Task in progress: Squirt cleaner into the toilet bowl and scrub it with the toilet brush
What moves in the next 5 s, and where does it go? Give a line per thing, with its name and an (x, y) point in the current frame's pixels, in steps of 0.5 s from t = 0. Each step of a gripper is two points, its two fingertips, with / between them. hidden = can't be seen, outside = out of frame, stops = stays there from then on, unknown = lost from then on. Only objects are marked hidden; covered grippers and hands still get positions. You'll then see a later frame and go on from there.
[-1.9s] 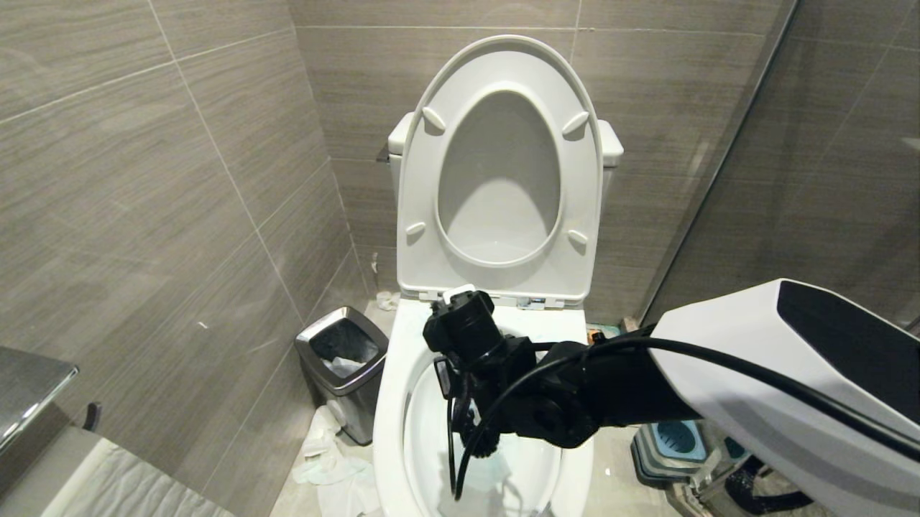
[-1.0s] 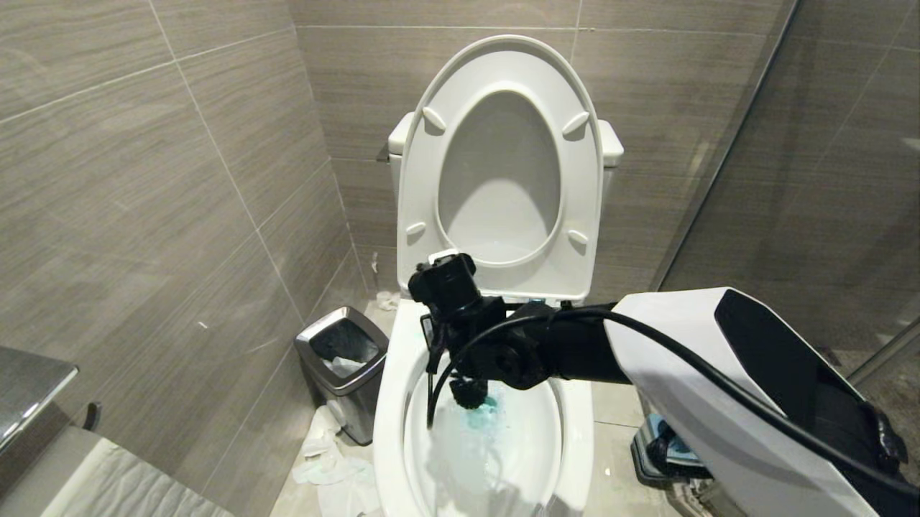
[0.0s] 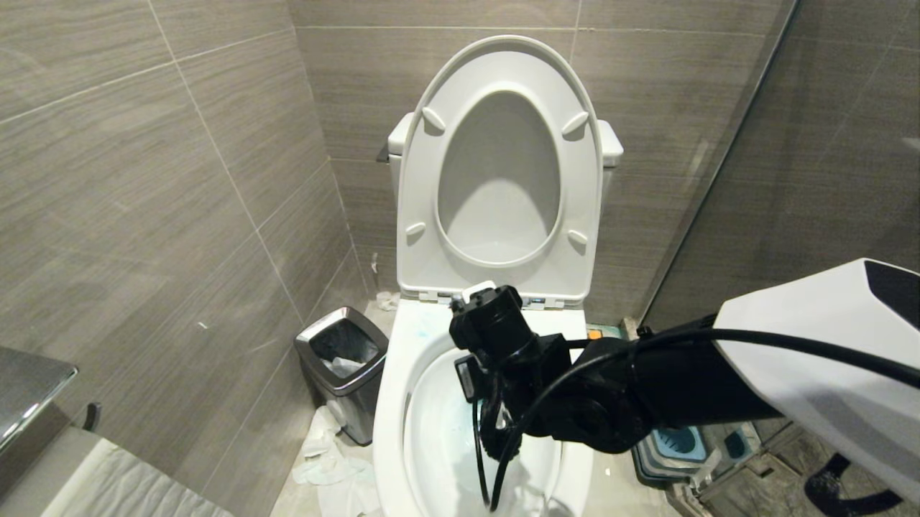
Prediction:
white toilet brush with black bristles: (499, 402) (449, 431) (438, 366) (490, 352) (518, 395) (478, 423) (447, 371) (491, 329) (497, 331) (484, 362) (484, 363)
robot's right gripper: (482, 352)/(491, 348) (427, 380)/(438, 376) (428, 322)/(437, 319) (479, 312)/(487, 310) (502, 352)/(511, 350) (461, 382)/(471, 378) (437, 328)/(447, 325) (483, 291)/(491, 289) (490, 294)/(499, 293) (478, 326)/(487, 325) (480, 317)/(488, 316)

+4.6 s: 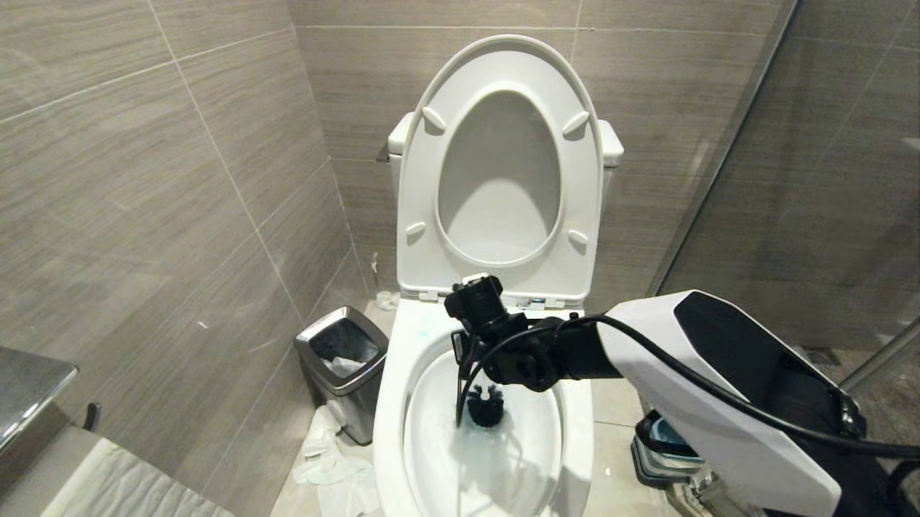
white toilet brush with black bristles: (482, 369) (485, 362) (488, 355) (494, 338) (496, 277) (496, 253) (500, 272) (514, 279) (571, 253) (660, 230) (726, 247)
robot's right gripper: (476, 331)/(484, 330) (483, 316)/(492, 314) (482, 328)/(490, 327) (484, 303)/(492, 301) (500, 237)/(511, 235) (483, 210)/(495, 209) (496, 228)/(509, 226) (499, 245)/(512, 243) (572, 208)/(584, 208) (671, 195)/(683, 196) (739, 200)/(751, 201)

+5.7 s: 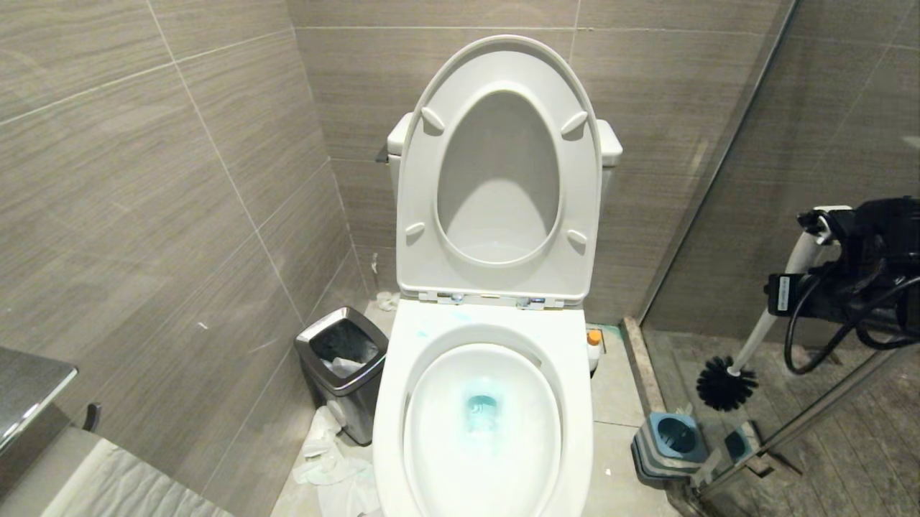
white toilet brush with black bristles: (766, 317) (743, 344) (728, 361) (717, 376) (705, 385) (699, 389) (696, 393) stops
robot's right gripper: (767, 287)/(778, 287) (745, 313)/(755, 313) (729, 328)/(738, 329) (718, 351)/(727, 351) (709, 352)/(718, 352) (702, 366)/(710, 366) (694, 372)/(702, 372) (694, 373)/(702, 372) (691, 372)/(706, 371) (679, 374)/(719, 373) (687, 389)/(739, 384)

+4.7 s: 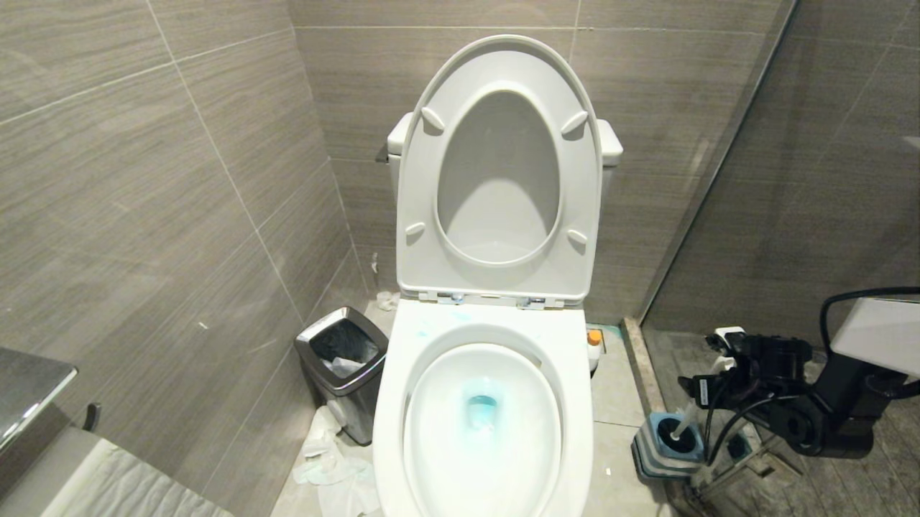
robot's right gripper: (680, 380)/(727, 377) (696, 380)/(753, 373) (724, 321)/(795, 311) (776, 274)/(865, 261) (869, 255)/(880, 253) outside outside outside outside outside outside

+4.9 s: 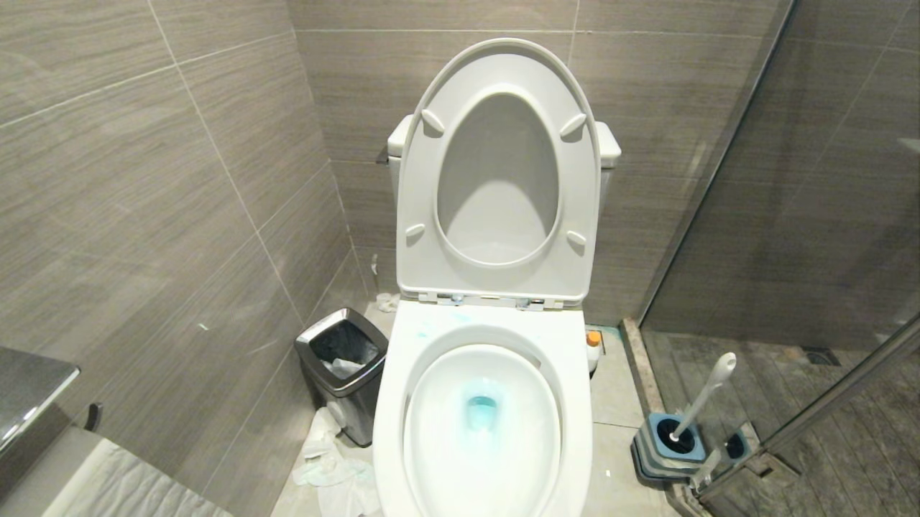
white toilet brush with black bristles: (701, 398) (701, 398) (701, 398) (701, 398) (701, 398) (703, 396) (706, 393) (708, 390) (721, 377) (735, 365) (749, 356)
chrome flush lever: (382, 157) (382, 157) (382, 157) (382, 157) (382, 157) (381, 152) (377, 143) (374, 135) (362, 101) (346, 58) (329, 19)
robot's left gripper: outside outside outside outside outside (221, 1)/(224, 1) (262, 33)/(264, 33) (277, 18)/(279, 18) (292, 5)/(294, 5) outside outside

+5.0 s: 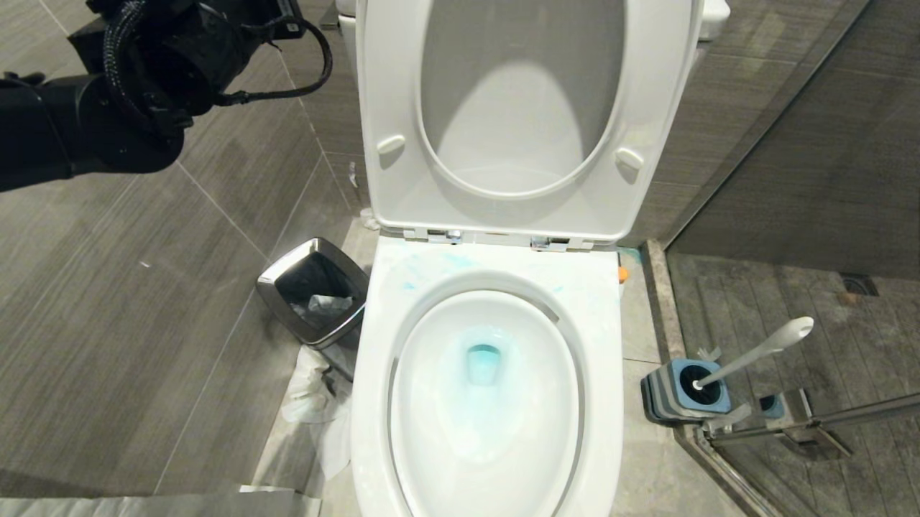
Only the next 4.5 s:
robot's left gripper: outside outside outside outside outside outside outside (346, 34)/(348, 33) (361, 47)/(363, 47) (362, 45)/(364, 45)

